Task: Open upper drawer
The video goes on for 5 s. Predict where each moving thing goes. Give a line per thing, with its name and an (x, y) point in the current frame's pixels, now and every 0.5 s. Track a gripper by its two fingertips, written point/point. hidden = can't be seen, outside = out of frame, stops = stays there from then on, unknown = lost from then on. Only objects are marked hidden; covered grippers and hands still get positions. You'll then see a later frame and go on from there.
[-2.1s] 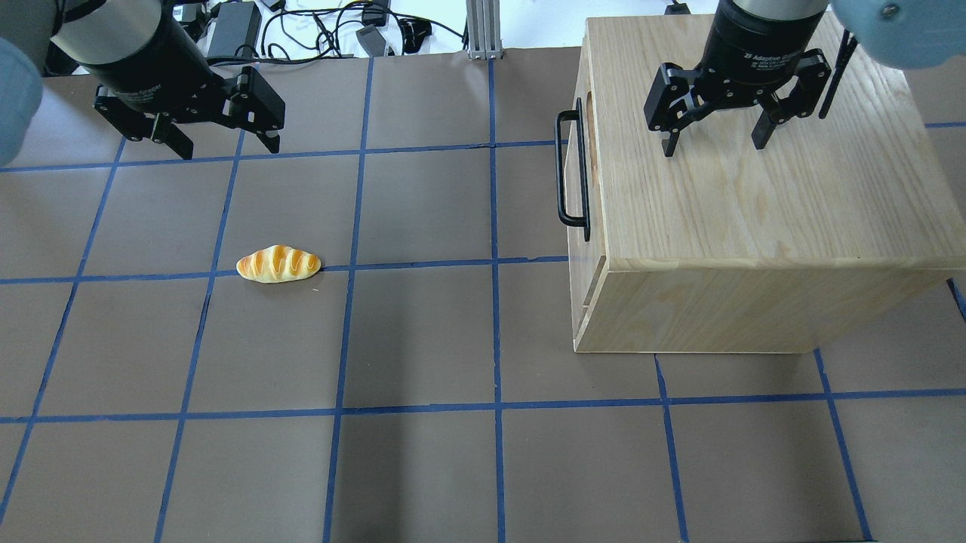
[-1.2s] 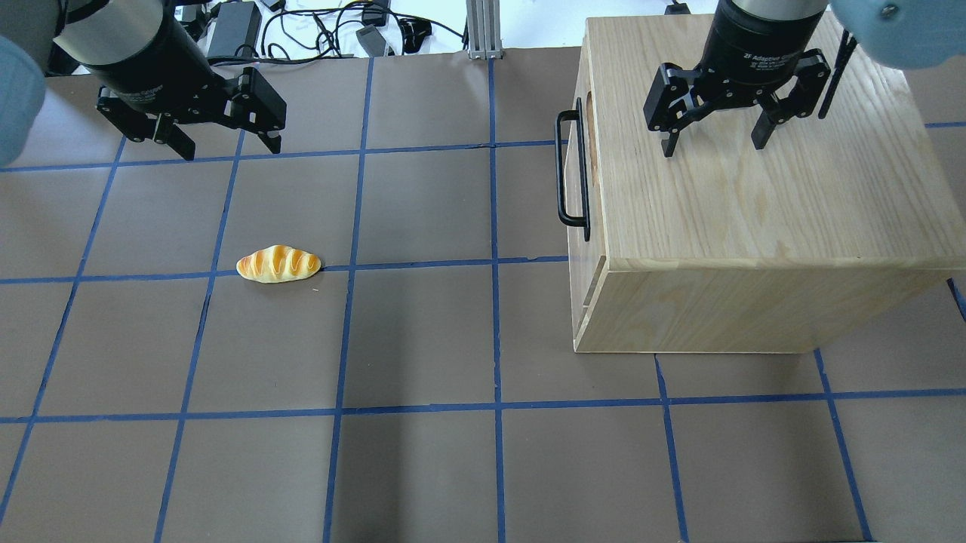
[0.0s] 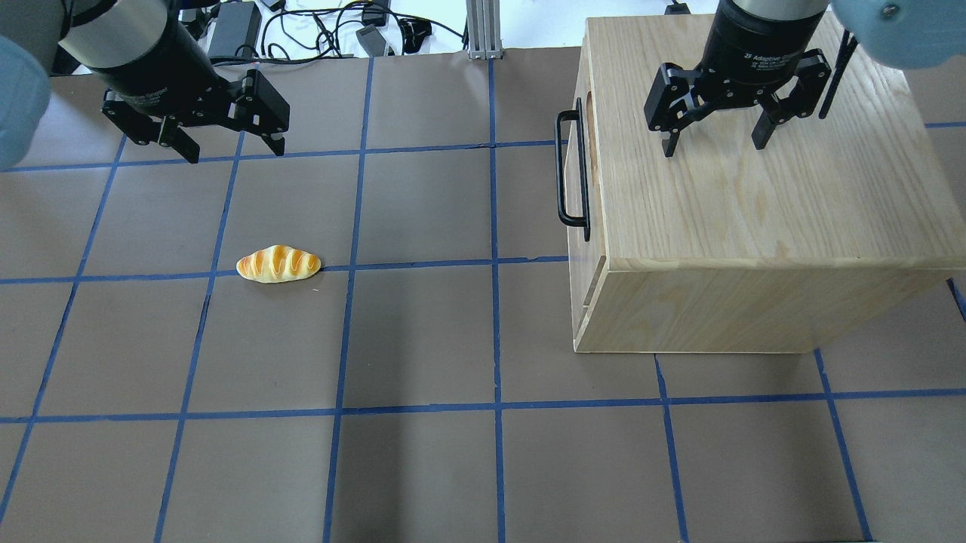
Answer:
robot's left gripper: (201, 155)/(279, 149) (219, 157)/(295, 149) (287, 158)/(358, 144) (387, 163)/(452, 139) (457, 171)/(521, 145) (496, 170)/(559, 148) (509, 173)/(571, 153) (509, 177)/(571, 158) (508, 185)/(568, 168) (508, 188)/(568, 172) (495, 183)/(555, 173)

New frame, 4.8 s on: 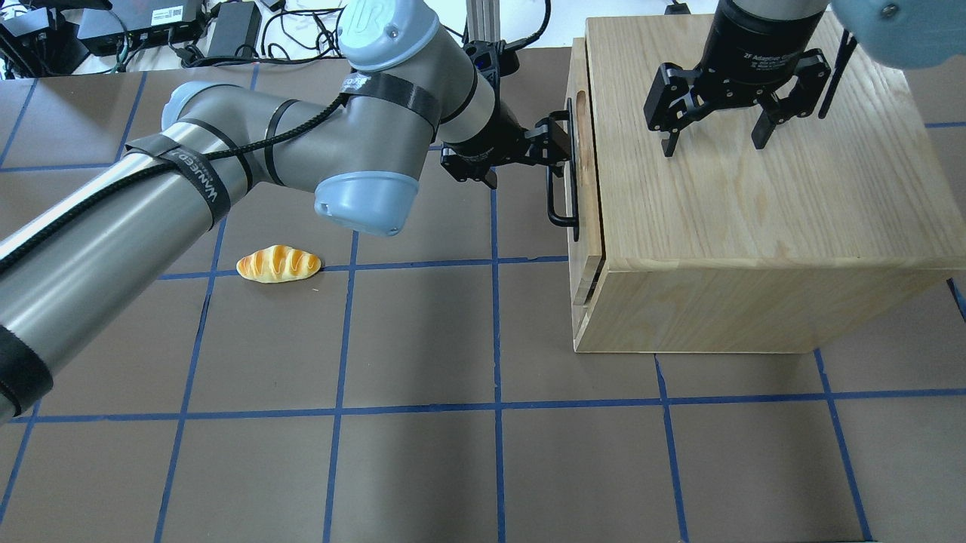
wooden upper drawer with black handle: (706, 169) (693, 169) (679, 169) (666, 169) (615, 170) (591, 171) (571, 172) (555, 172) (546, 172) stops
robot's left gripper: (499, 184)/(560, 172) (490, 178)/(551, 171) (474, 175)/(535, 173) (447, 176)/(507, 173) (409, 176)/(468, 169) (384, 179)/(443, 170) (360, 180)/(418, 169) (338, 183)/(398, 173) (328, 174)/(391, 163) (258, 167)/(333, 165) (214, 161)/(298, 163)

